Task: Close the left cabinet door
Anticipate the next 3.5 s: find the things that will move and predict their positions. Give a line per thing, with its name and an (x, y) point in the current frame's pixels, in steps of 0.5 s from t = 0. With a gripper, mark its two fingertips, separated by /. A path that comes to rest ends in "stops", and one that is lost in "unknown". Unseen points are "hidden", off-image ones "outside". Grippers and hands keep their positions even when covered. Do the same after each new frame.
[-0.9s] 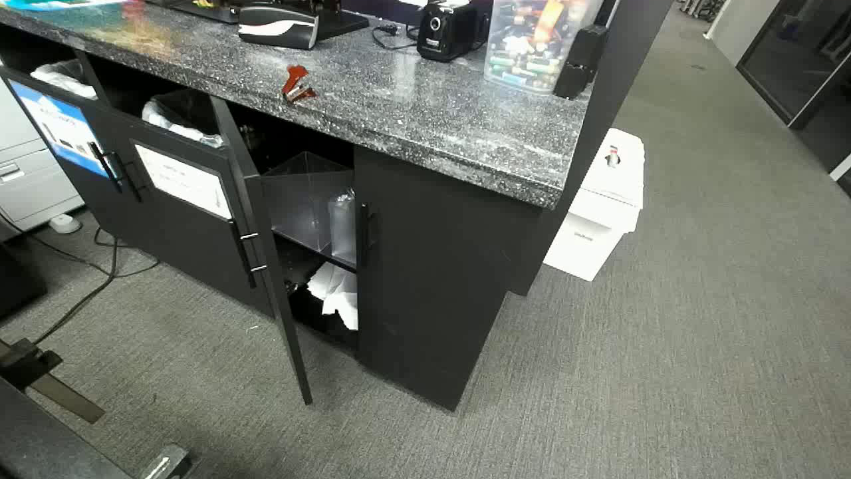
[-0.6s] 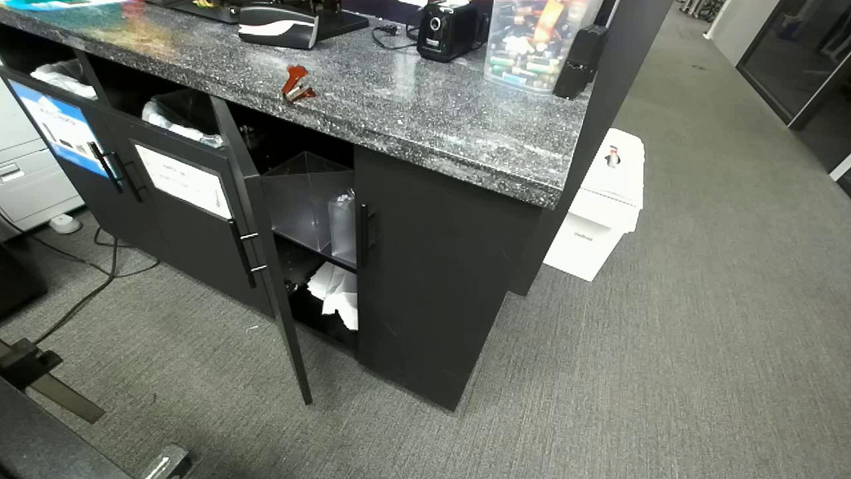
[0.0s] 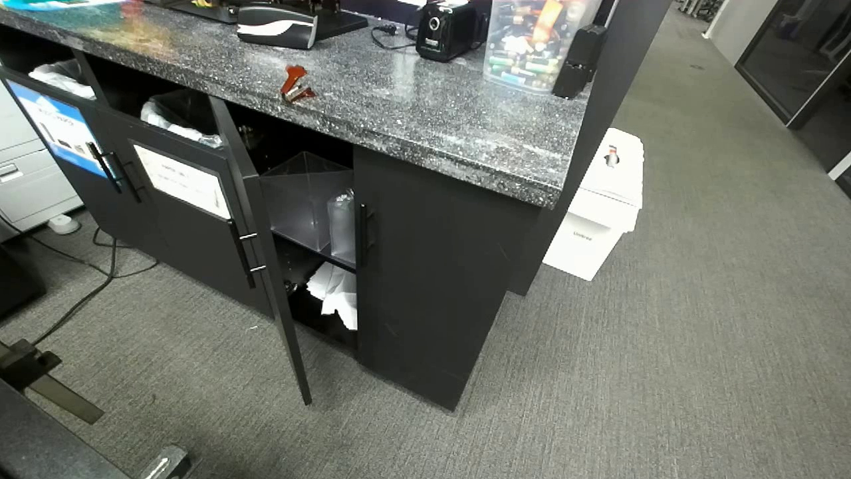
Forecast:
black cabinet door with bar handle: (262, 249) (262, 249) (262, 249) (262, 249) (263, 248) (266, 248) (276, 243) (286, 239)
gripper: outside (111, 135)/(72, 109) (165, 229)/(139, 204) (199, 268)/(180, 245) (234, 260)/(219, 240) (255, 261)/(246, 246) (265, 257)/(262, 252) (308, 239)/(305, 235)

